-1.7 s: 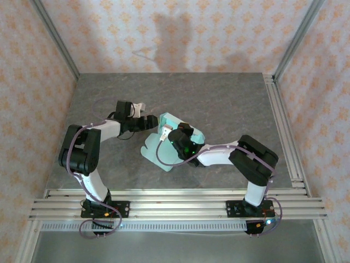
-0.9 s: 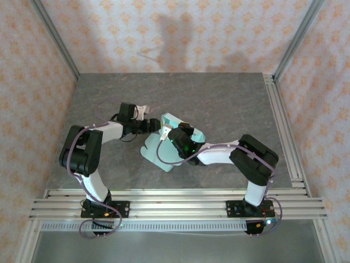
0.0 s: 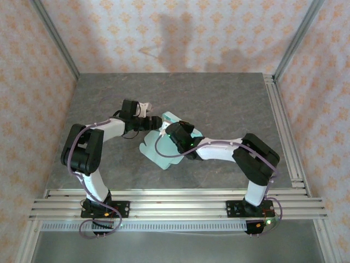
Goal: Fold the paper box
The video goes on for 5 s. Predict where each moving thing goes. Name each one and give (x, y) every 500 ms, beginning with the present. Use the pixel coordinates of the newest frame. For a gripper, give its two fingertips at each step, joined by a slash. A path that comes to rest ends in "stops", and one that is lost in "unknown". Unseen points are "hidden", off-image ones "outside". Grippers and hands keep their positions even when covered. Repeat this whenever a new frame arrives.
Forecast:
mint green paper box: (170, 140) (168, 142) (169, 138) (170, 135) (171, 134) (170, 136) (170, 136) (170, 136) (169, 136) (169, 135) (170, 132)
robot's left gripper: (153, 125)/(163, 123) (153, 124)/(162, 124) (152, 123)/(162, 123) (148, 118)/(158, 117) (139, 116)/(148, 115) (139, 114)/(148, 112) (144, 118)/(152, 117) (147, 122)/(155, 121) (149, 122)/(158, 122) (145, 118)/(153, 117) (141, 115)/(148, 112)
robot's right gripper: (183, 123)/(183, 123) (183, 123)/(183, 123) (183, 121)/(183, 121) (183, 115)/(183, 115) (183, 117)/(183, 117) (181, 119)/(181, 119) (181, 118)/(181, 118) (180, 118)/(180, 117) (179, 117)/(179, 116) (179, 116)/(179, 116) (178, 113)/(178, 113)

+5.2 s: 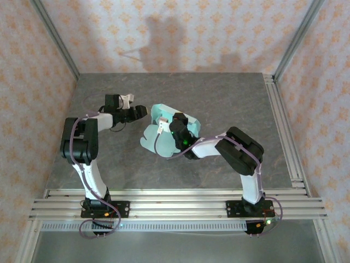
robot's left gripper: (141, 114)/(148, 111) (144, 115)/(151, 112) (150, 119)/(157, 116) (153, 120)/(160, 119) (155, 118)/(161, 116) (158, 118)/(164, 116) (159, 118)/(165, 117) (154, 117)/(162, 118) (157, 112)/(162, 114) (158, 114)/(161, 115) (158, 115)/(158, 115)
robot's right gripper: (178, 113)/(178, 113) (178, 113)/(178, 113) (179, 113)/(179, 113) (179, 112)/(179, 112) (179, 113)/(179, 113) (178, 114)/(178, 114) (178, 115)/(178, 115) (177, 116)/(177, 116) (178, 117)/(178, 117) (178, 118)/(178, 117) (172, 124)/(178, 111)

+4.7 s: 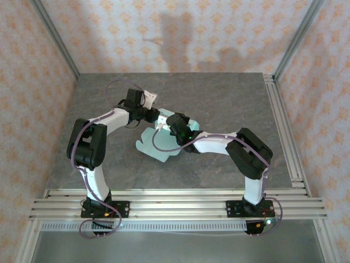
mint green paper box: (167, 134) (170, 136) (174, 137) (182, 142) (184, 144) stops
robot's left gripper: (159, 114)/(159, 114) (157, 115)/(157, 115) (160, 116)/(160, 116) (169, 121)/(169, 121) (172, 123)/(172, 123) (173, 123)/(173, 123) (173, 123)/(175, 123) (171, 129)/(174, 130) stops
robot's right gripper: (176, 118)/(177, 115) (171, 122)/(179, 109) (175, 105)/(189, 97) (188, 99)/(200, 99) (179, 115)/(189, 115) (176, 120)/(185, 120) (176, 121)/(184, 121) (177, 122)/(185, 122) (176, 122)/(184, 122) (177, 122)/(184, 122) (175, 125)/(183, 125)

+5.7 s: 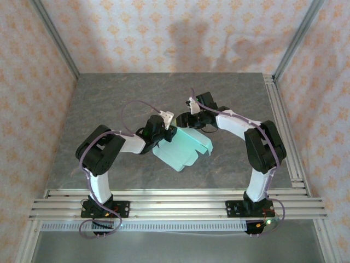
mint green paper box: (182, 146) (183, 144) (183, 141) (184, 138) (185, 136) (184, 135) (185, 129) (188, 115) (190, 101) (190, 98) (190, 98)
robot's left gripper: (173, 126)/(176, 127) (175, 125)/(176, 126) (175, 124)/(175, 124) (182, 116)/(183, 116) (182, 116)/(183, 116) (183, 116)/(183, 116) (182, 114)/(182, 114) (180, 102)/(180, 102) (180, 98)/(180, 97) stops
robot's right gripper: (177, 124)/(184, 125) (177, 123)/(185, 123) (190, 111)/(199, 113) (192, 116)/(197, 117) (190, 115)/(194, 116) (190, 116)/(195, 116) (195, 111)/(203, 112) (222, 105)/(231, 109) (217, 103)/(220, 109) (212, 85)/(212, 90) (207, 85)/(208, 89)

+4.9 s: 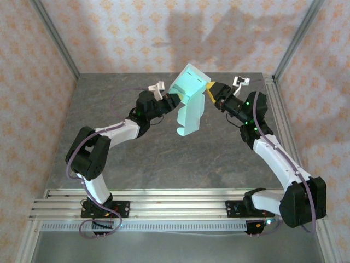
mint green paper box: (190, 98) (191, 98) (192, 98) (194, 101) (195, 104) (195, 104) (190, 106) (183, 112) (181, 115) stops
robot's left gripper: (182, 97)/(182, 96) (182, 97)/(182, 97) (183, 97)/(183, 97) (185, 98)/(185, 98) (184, 100)/(184, 100) (183, 101)/(183, 101) (173, 103)/(173, 103) (163, 108)/(164, 108) stops
robot's right gripper: (207, 85)/(208, 89) (216, 89)/(217, 94) (211, 86)/(211, 92) (209, 89)/(209, 91) (209, 95)/(211, 98) (210, 96)/(211, 100) (214, 91)/(221, 95) (187, 87)/(198, 88) (183, 90)/(193, 91) (186, 90)/(190, 90) (186, 90)/(188, 90)

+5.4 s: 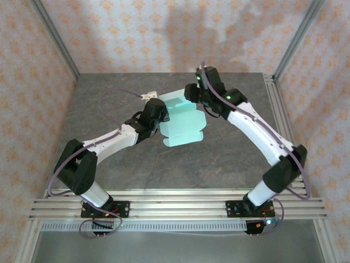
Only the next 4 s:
robot's left gripper: (162, 108)/(162, 108) (168, 110)/(168, 110) (169, 110)/(170, 110) (169, 110)/(170, 110) (169, 112)/(169, 111) (170, 112)/(170, 112) (168, 111)/(169, 111) stops
robot's right gripper: (188, 90)/(197, 91) (220, 90)/(227, 91) (206, 97)/(211, 98) (197, 104)/(201, 103) (196, 110)/(200, 107) (195, 114)/(199, 111) (196, 110)/(200, 107) (195, 110)/(199, 107) (193, 105)/(197, 103)

